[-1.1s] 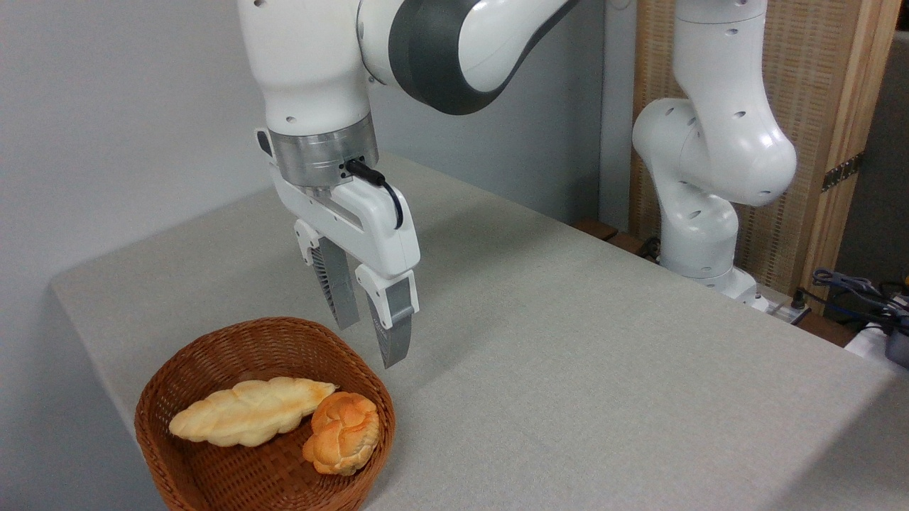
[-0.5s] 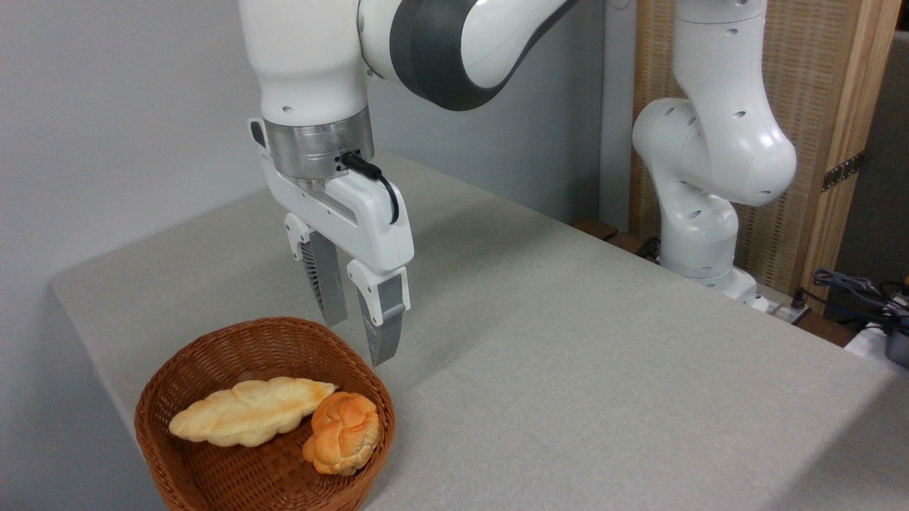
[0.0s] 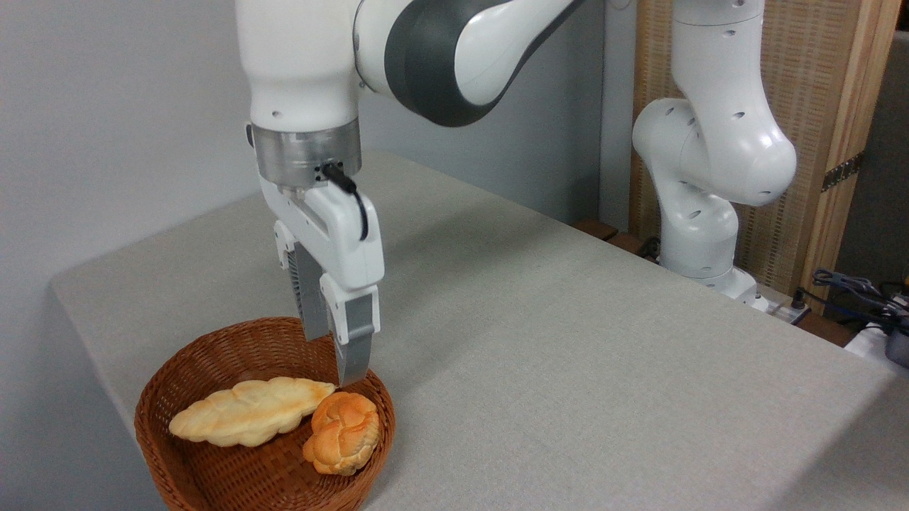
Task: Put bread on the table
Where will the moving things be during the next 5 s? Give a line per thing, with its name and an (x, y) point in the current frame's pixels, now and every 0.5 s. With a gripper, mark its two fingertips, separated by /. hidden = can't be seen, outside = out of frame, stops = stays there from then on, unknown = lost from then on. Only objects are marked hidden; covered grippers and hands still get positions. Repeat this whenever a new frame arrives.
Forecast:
round knotted bread roll: (342, 433) (342, 433) (339, 433) (344, 425) (372, 387) (401, 349) (424, 324) (428, 352) (434, 355) (454, 359) (454, 359)
robot gripper: (352, 382)/(315, 338) (343, 443)/(324, 395) (342, 457)/(329, 413) (347, 445)/(338, 415) (378, 403)/(364, 377) (410, 362)/(391, 339) (435, 335)/(413, 314) (439, 362)/(418, 340) (439, 364)/(415, 337) (429, 359)/(392, 317) (411, 356)/(368, 315)

